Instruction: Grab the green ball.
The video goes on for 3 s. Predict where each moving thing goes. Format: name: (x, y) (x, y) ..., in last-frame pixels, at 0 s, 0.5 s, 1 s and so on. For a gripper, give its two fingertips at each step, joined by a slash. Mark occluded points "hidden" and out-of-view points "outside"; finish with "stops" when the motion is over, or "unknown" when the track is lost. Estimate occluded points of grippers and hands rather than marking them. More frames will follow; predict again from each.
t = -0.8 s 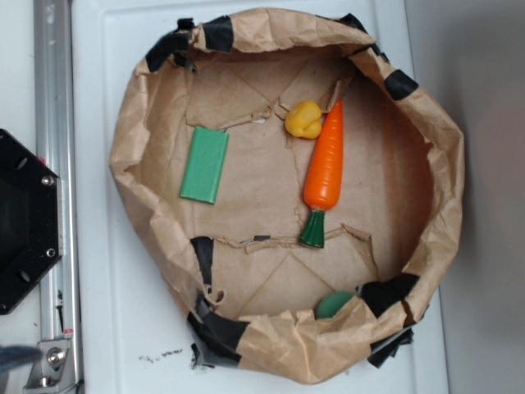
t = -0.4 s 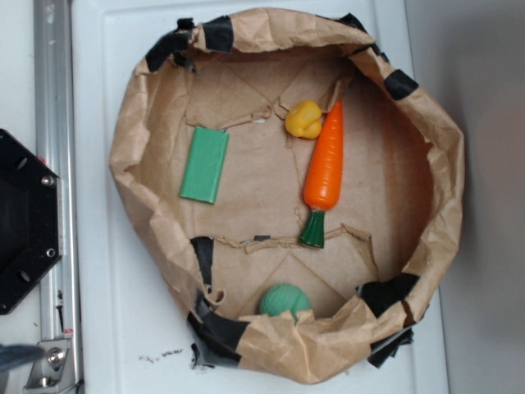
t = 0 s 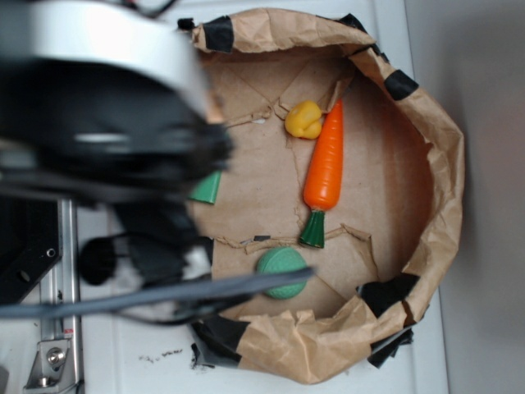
green ball: (282, 273) (280, 287) (287, 292) hidden hidden hidden hidden
robot's right gripper: (141, 145)/(164, 255) (211, 212)/(268, 291) (252, 227)/(306, 288) (237, 286)/(286, 346) (252, 302)/(280, 348) (282, 272)/(300, 303) (265, 138)/(280, 172)

